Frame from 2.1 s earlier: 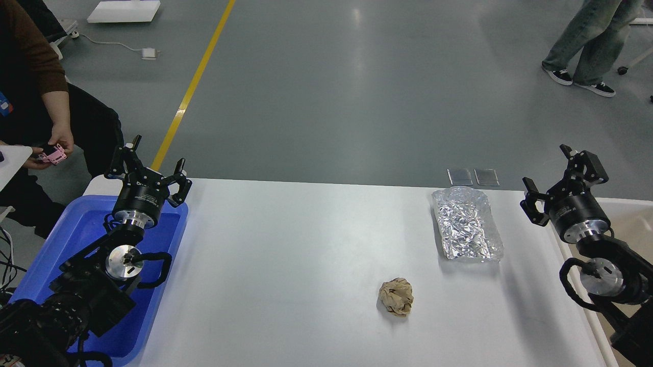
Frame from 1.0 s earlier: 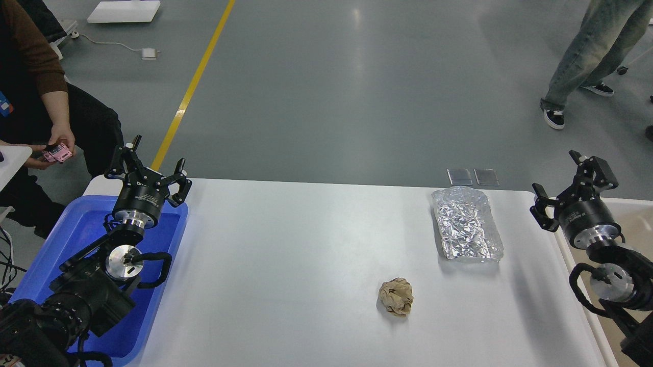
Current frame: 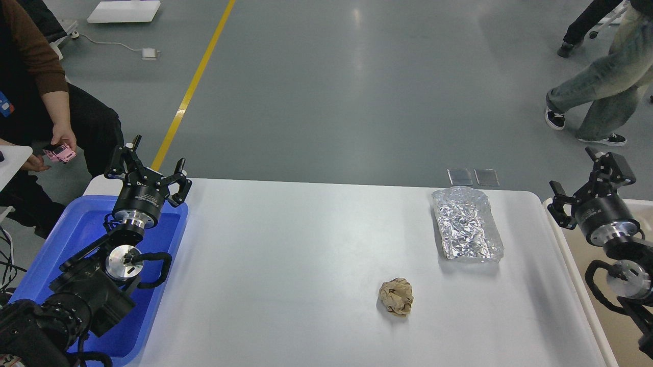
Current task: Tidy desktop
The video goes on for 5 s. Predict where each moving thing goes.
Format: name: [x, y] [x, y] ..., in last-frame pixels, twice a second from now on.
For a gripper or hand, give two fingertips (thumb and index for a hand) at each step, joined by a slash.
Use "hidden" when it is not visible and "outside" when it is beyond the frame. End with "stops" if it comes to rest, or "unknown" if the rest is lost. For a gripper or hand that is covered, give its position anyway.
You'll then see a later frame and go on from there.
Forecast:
aluminum foil tray: [466, 225] [466, 225] [466, 225] [466, 225] [466, 225] [465, 224] [462, 223] [462, 223] [463, 220] [479, 193] [500, 162]
small pink and black gadget: [60, 153] [57, 156] [48, 163] stops
hand on the right: [53, 143]/[71, 151] [50, 142]/[67, 153] [45, 141]/[52, 155] stops
robot's right gripper: [596, 147]/[562, 177] [566, 150]/[549, 184] [536, 166]/[546, 196] [512, 196]/[535, 218] [481, 204]/[505, 222] [477, 215]/[494, 227] [477, 221]/[491, 229] [483, 236]/[483, 236] [483, 238]/[483, 238] [483, 222]/[483, 222] [511, 186]/[511, 186]

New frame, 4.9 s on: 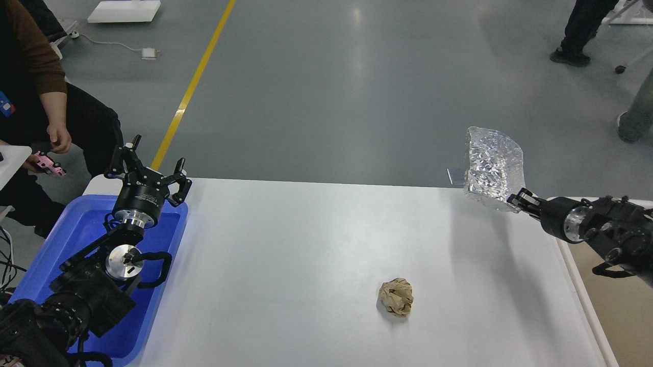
aluminum foil tray: [494, 168] [537, 129] [648, 98] hidden [650, 257] [644, 265] [640, 268] hidden hidden hidden hidden
small pink and black gadget: [48, 163] [49, 162] [48, 163] [49, 163] [50, 163] [50, 164] [48, 163] [49, 163] [39, 148] hidden hidden
hand on the left: [40, 158]/[46, 170] [38, 162]/[45, 170] [37, 161]/[44, 170] [38, 160]/[44, 170] [41, 158]/[46, 170] [41, 158]/[46, 170] [40, 158]/[46, 170] [40, 159]/[46, 170] [30, 141]/[34, 149] outside outside
robot's right gripper: [506, 195]/[506, 195] [551, 153]/[551, 153] outside outside outside outside outside outside outside outside [641, 51]/[585, 83]

